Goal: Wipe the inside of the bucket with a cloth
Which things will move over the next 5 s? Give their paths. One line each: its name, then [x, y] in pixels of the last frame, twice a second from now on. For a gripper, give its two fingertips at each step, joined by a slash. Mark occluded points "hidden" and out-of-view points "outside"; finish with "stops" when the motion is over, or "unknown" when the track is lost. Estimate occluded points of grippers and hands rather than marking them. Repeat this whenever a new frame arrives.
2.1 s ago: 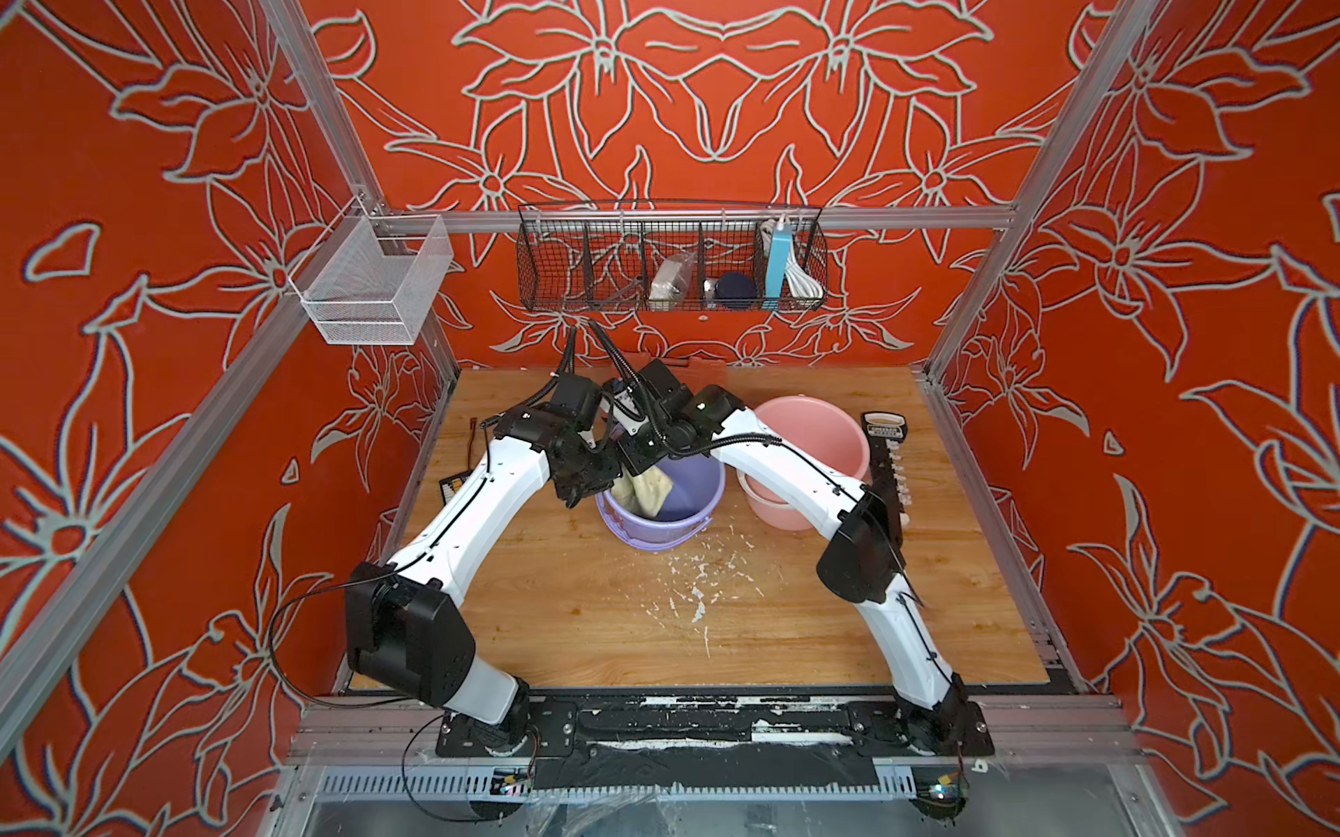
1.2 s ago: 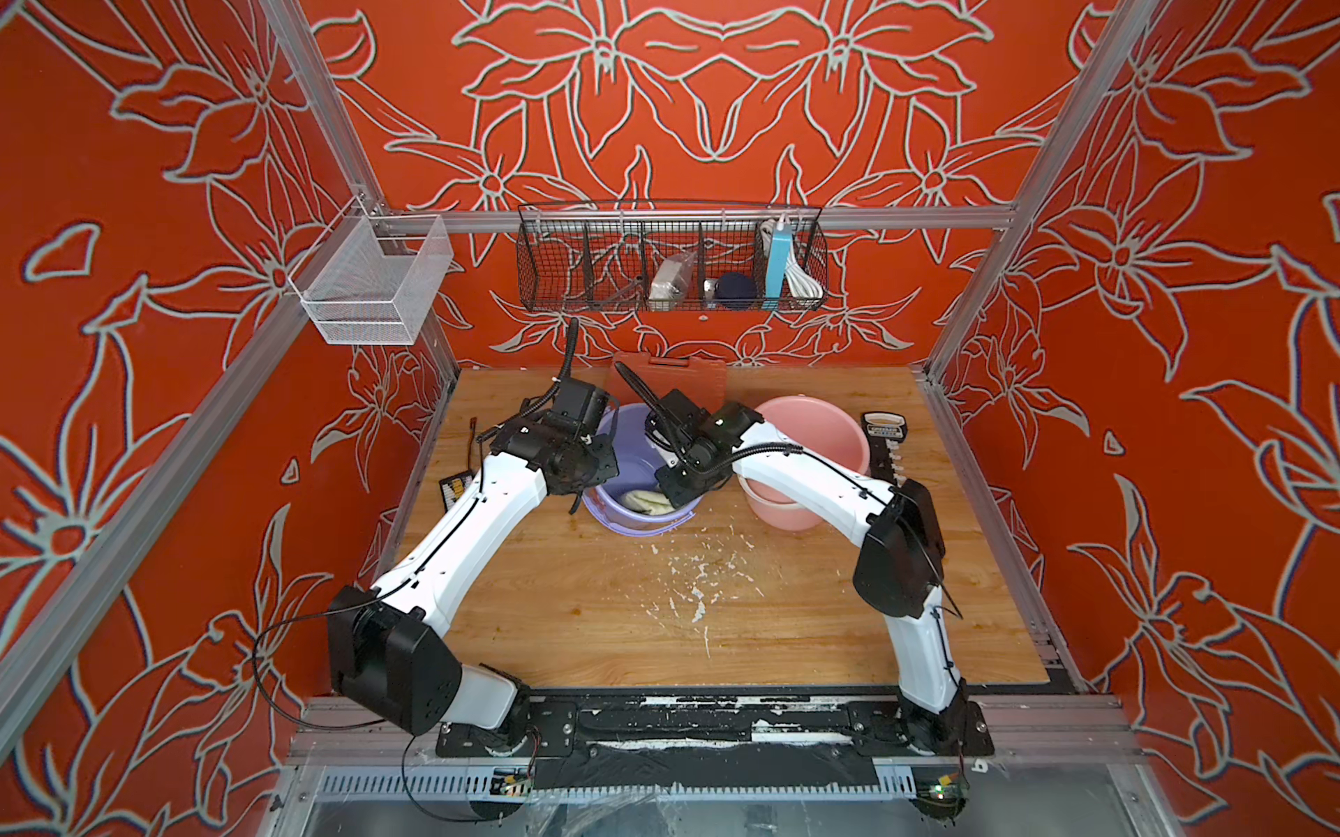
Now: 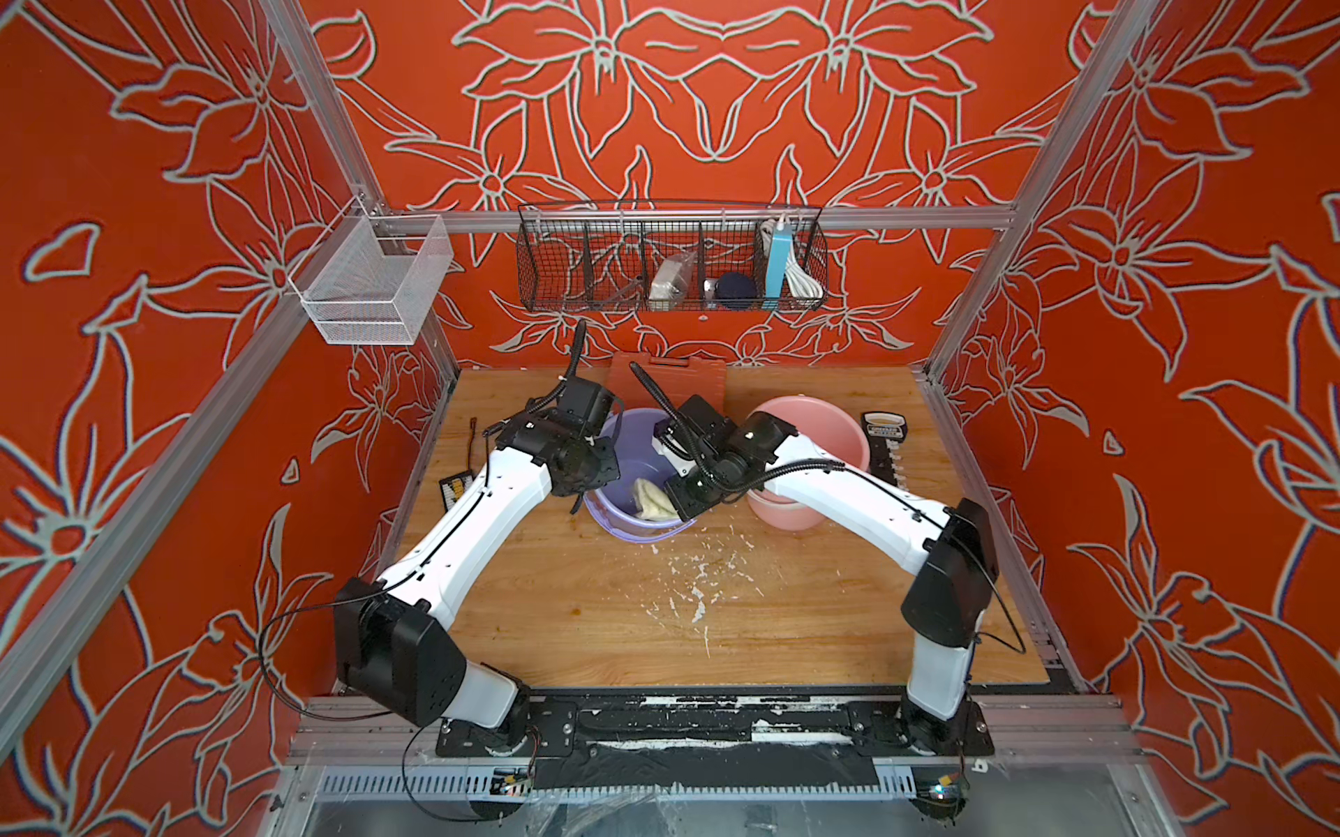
pale yellow cloth: [657, 500] [624, 508] [628, 516] [657, 518] [676, 489] [696, 460] [657, 439] [674, 452] [672, 504] [681, 484] [665, 475]
robot's right gripper: [677, 508]/[678, 507] [636, 520]/[638, 519] [641, 525]/[643, 524] [700, 534]/[702, 533] [754, 481]/[756, 481] [702, 434]/[704, 434] [658, 409]/[659, 408] [691, 421]/[693, 420] [701, 497]/[703, 496] [673, 440]/[675, 439] [657, 454]/[659, 453]

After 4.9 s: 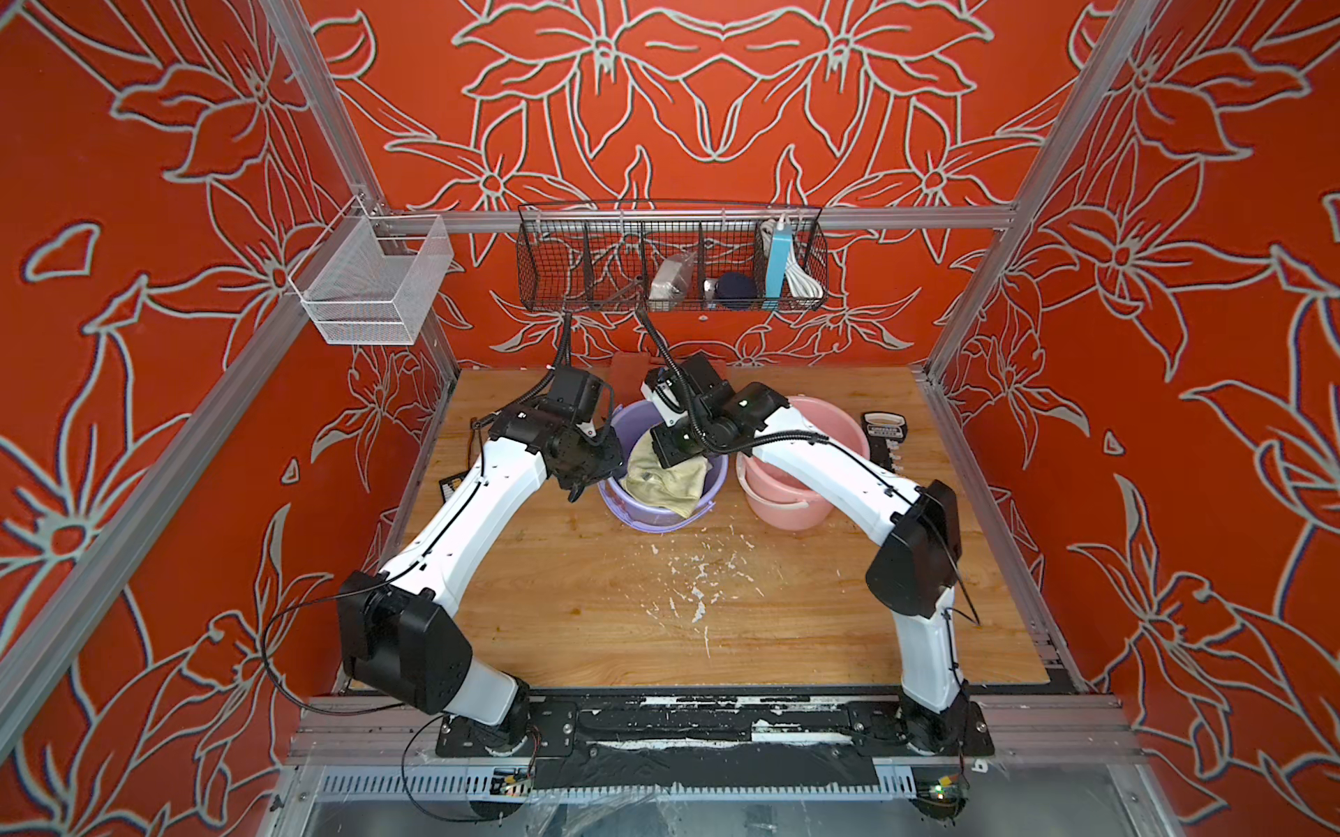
robot's left gripper: [612, 469]/[615, 468] [627, 474]/[629, 473] [622, 476]/[625, 475] [607, 463]/[610, 462] [609, 458]/[612, 457] [622, 465]/[625, 464] [630, 469]/[633, 467] [631, 471]/[633, 469] [634, 472]/[637, 471] stops
robot's right gripper: [654, 450]/[656, 449] [637, 442]/[638, 441] [635, 440]/[637, 439] [696, 442]/[697, 441] [680, 482]/[681, 481] [665, 474]/[666, 473] [662, 474]/[664, 473] [689, 473]/[691, 472] [690, 496]/[692, 495] [657, 501]/[658, 500] [701, 468]/[703, 467]

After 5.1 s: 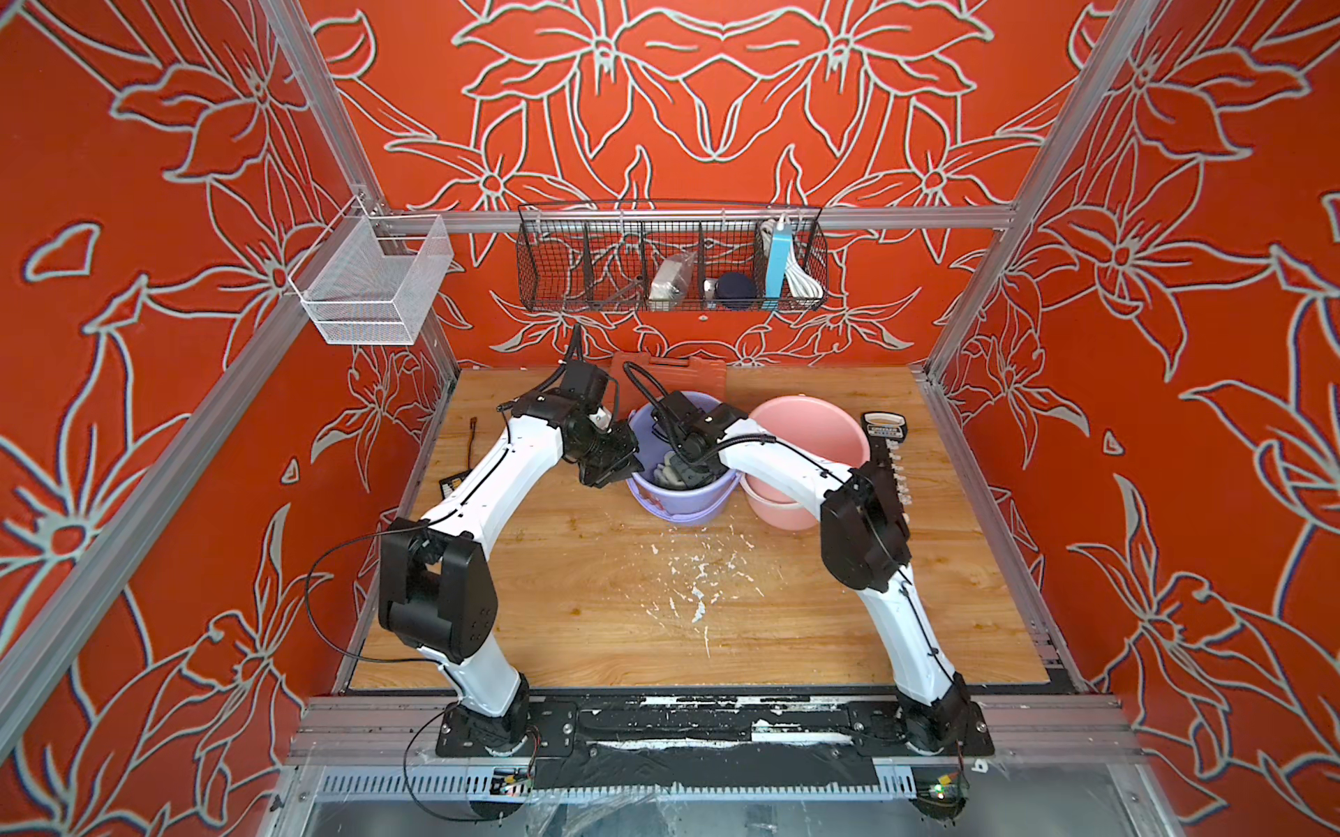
purple bucket: [683, 460] [662, 465] [668, 475] [664, 466] [667, 461] [671, 467] [665, 473] [657, 479] [647, 467] [636, 460] [630, 469]
pale yellow cloth: [680, 473] [662, 479] [643, 485] [643, 473] [654, 469] [657, 469] [651, 475] [650, 484] [664, 465] [657, 475] [618, 494]
robot's left gripper: [640, 474]/[643, 472] [626, 481]/[628, 479] [623, 488]/[626, 486] [623, 481]/[625, 479] [627, 479]/[629, 477] [626, 486]/[628, 485] [619, 485]/[621, 484] [616, 489]/[619, 487] [602, 480]/[605, 479] [585, 473]/[588, 471] [581, 481]/[584, 480]
robot's right gripper: [703, 466]/[705, 464] [655, 498]/[657, 497] [637, 500]/[638, 500] [635, 471]/[636, 471] [665, 452]/[667, 451] [650, 434]/[652, 433] [629, 444]/[630, 443] [617, 455]/[618, 454] [659, 428]/[661, 427] [675, 449]/[677, 447] [626, 500]/[627, 499]

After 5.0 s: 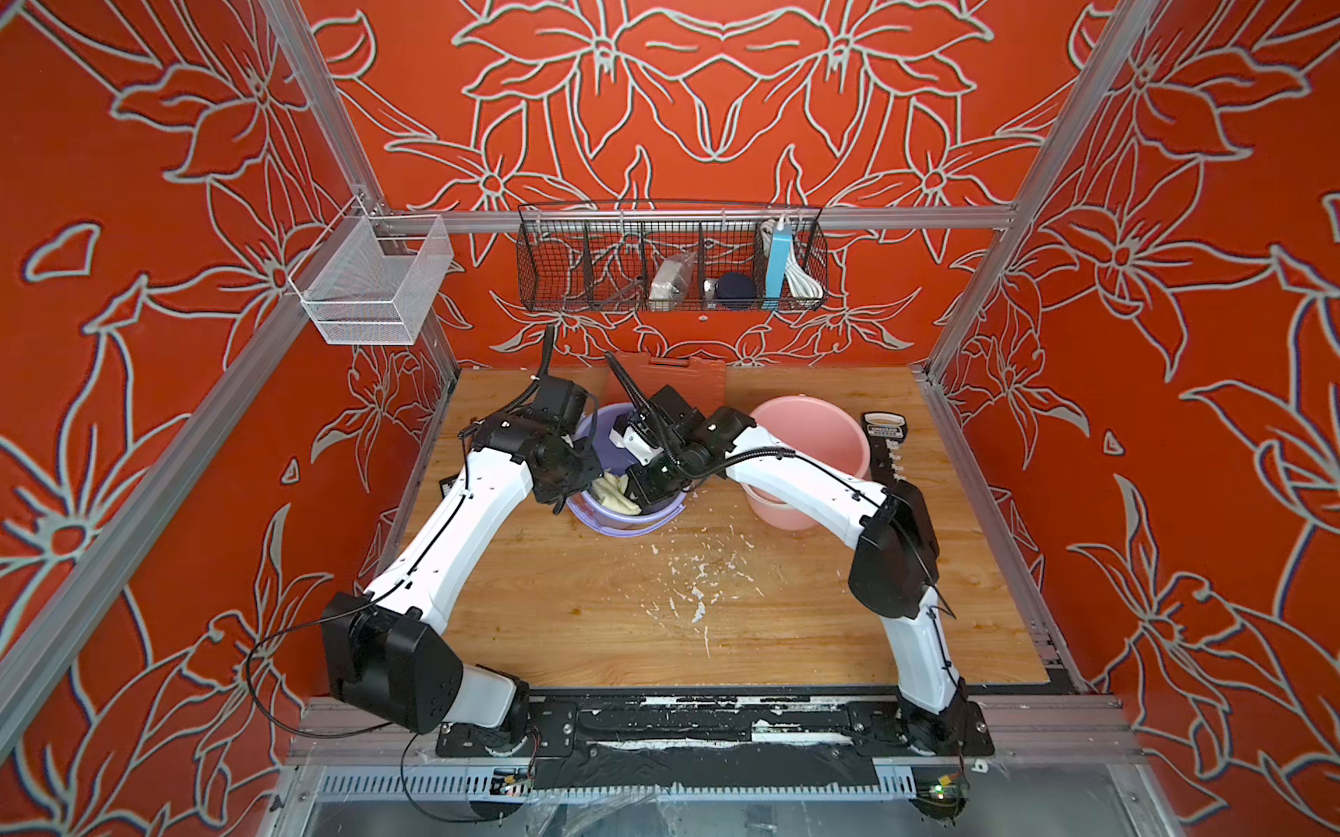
purple bucket: [630, 469] [634, 475] [647, 485] [641, 481] [632, 483] [638, 478] [657, 483] stops
pale yellow cloth: [618, 494] [668, 460] [643, 460] [672, 488] [664, 513] [746, 526] [676, 469] [678, 504] [672, 504] stops
robot's left gripper: [581, 481]/[584, 480] [586, 485]/[589, 484] [599, 498]/[602, 497] [588, 492]/[591, 491] [583, 494]/[586, 493] [586, 490]/[589, 489] [606, 496]/[608, 495] [618, 499]/[620, 497] stops
robot's right gripper: [626, 500]/[627, 499] [671, 431]/[673, 430] [642, 430]/[644, 429] [684, 462]/[686, 460] [695, 503]/[696, 502] [746, 484]/[748, 483] [669, 442]/[670, 441] [671, 483]/[672, 481] [679, 496]/[681, 494] [649, 517]/[651, 516] [664, 496]/[666, 495]

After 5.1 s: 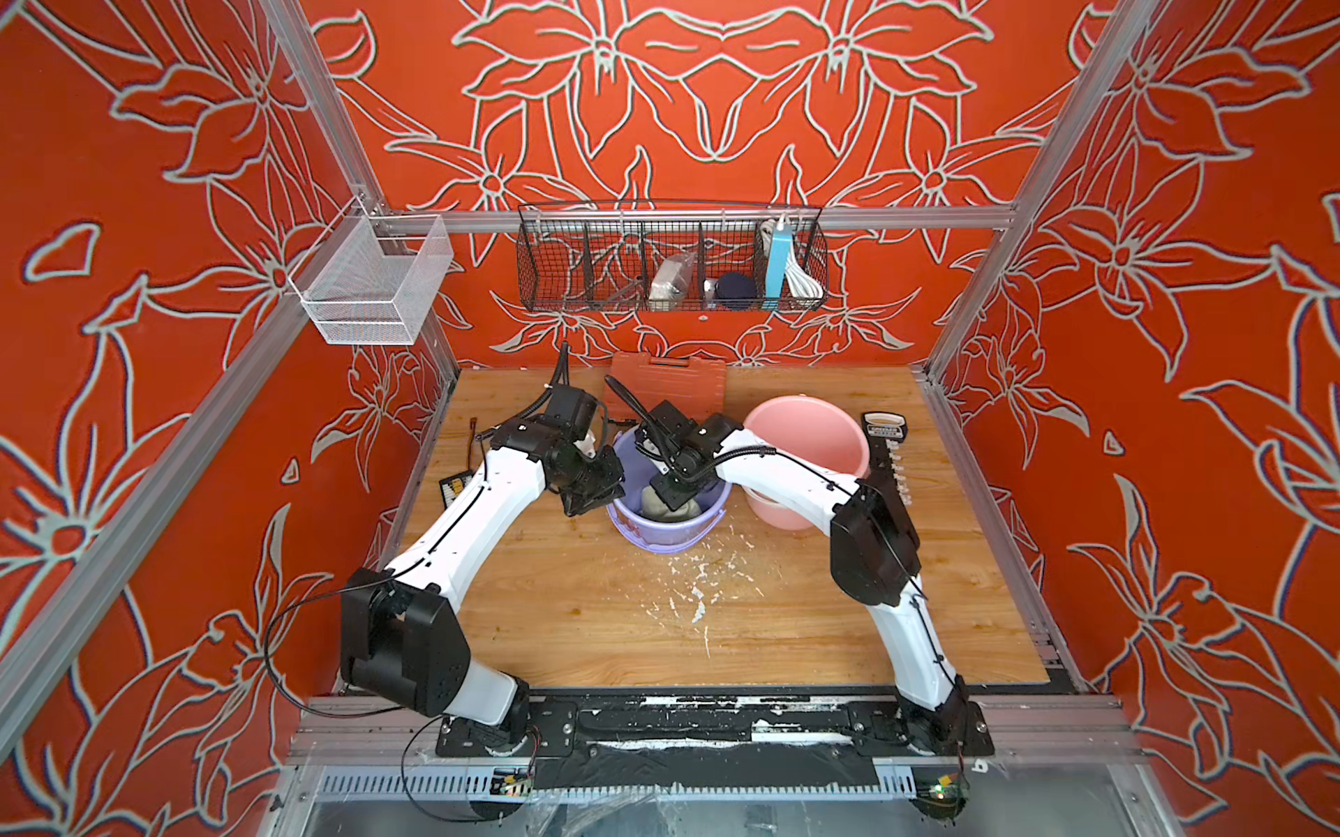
pale yellow cloth: [668, 502] [666, 492] [650, 502] [652, 501] [669, 497] [681, 494] [689, 489] [697, 485] [672, 492] [685, 458] [687, 471]
robot's left gripper: [621, 496]/[624, 495] [617, 490]/[620, 489] [617, 500]/[619, 498] [627, 504]/[630, 502] [634, 503]/[636, 501] [629, 502]/[632, 501] [629, 481]/[632, 479] [636, 483]/[639, 482] [642, 487]/[645, 486] [629, 493]/[632, 492] [634, 458]/[637, 457]
robot's right gripper: [674, 493]/[676, 491] [673, 504]/[675, 503] [639, 531]/[640, 530] [642, 479]/[644, 478] [689, 468]/[691, 467] [659, 471]/[661, 470] [691, 430]/[693, 429] [718, 464]/[719, 463] [655, 459]/[657, 458] [669, 424]/[671, 424] [721, 452]/[723, 451]

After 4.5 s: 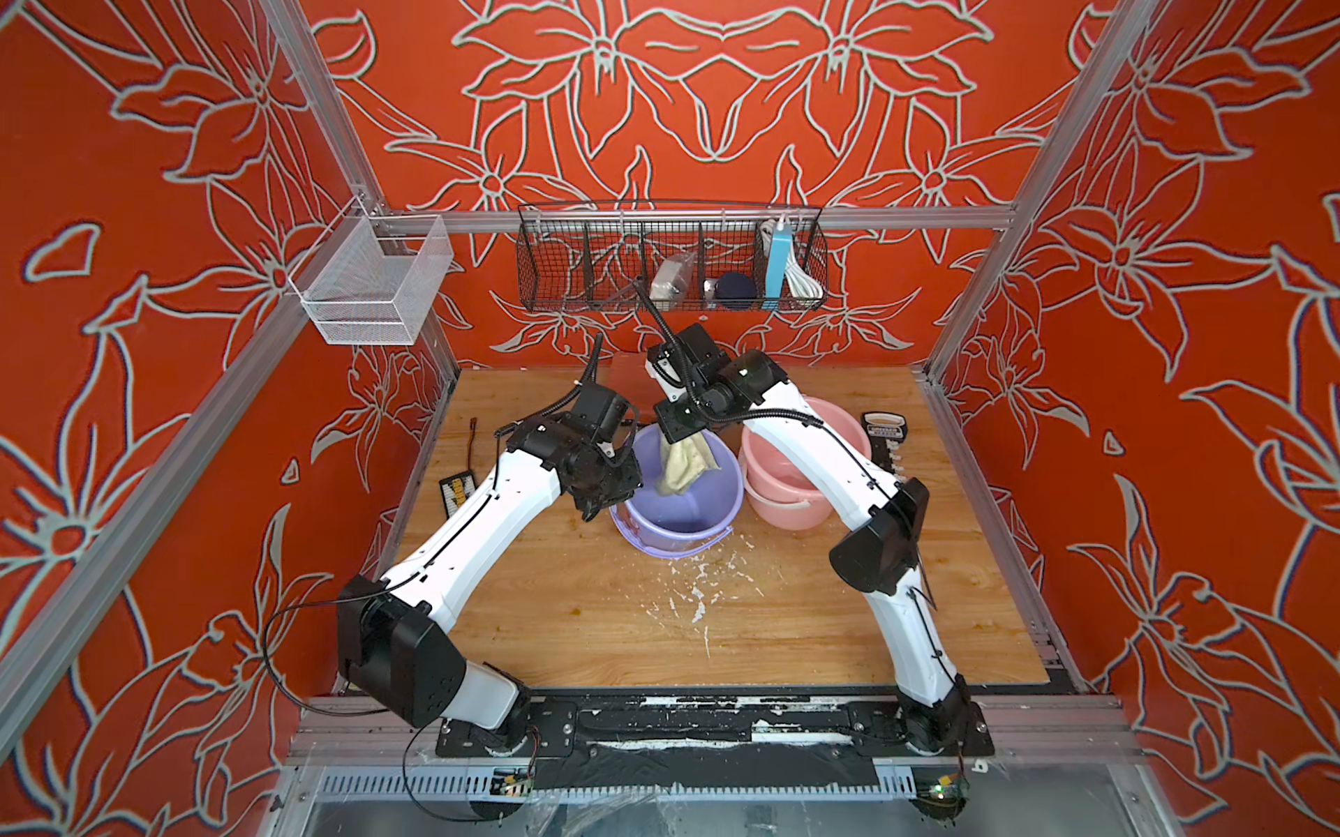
purple bucket: [678, 490] [681, 469] [683, 454] [683, 463] [685, 472] [679, 470] [666, 468] [657, 472] [660, 480] [657, 471] [662, 463]
pale yellow cloth: [685, 458] [687, 471] [691, 482] [700, 486] [700, 475] [683, 462] [678, 472] [666, 497] [642, 477] [660, 466] [678, 483]
robot's left gripper: [629, 493]/[632, 492] [634, 458]/[637, 457] [635, 455]/[638, 454] [631, 462]/[634, 461] [633, 477]/[636, 476] [628, 482]/[631, 481] [616, 476]/[619, 475] [606, 478]/[609, 477] [609, 487]/[612, 485] [600, 481]/[603, 480] [611, 469]/[614, 468]
robot's right gripper: [669, 424]/[671, 424] [721, 452]/[723, 451] [672, 484]/[674, 483] [689, 475]/[691, 474] [711, 431]/[713, 430] [658, 435]/[660, 434] [698, 437]/[700, 436] [685, 482]/[687, 481] [626, 444]/[627, 443] [657, 430]/[659, 429] [703, 455]/[705, 454]

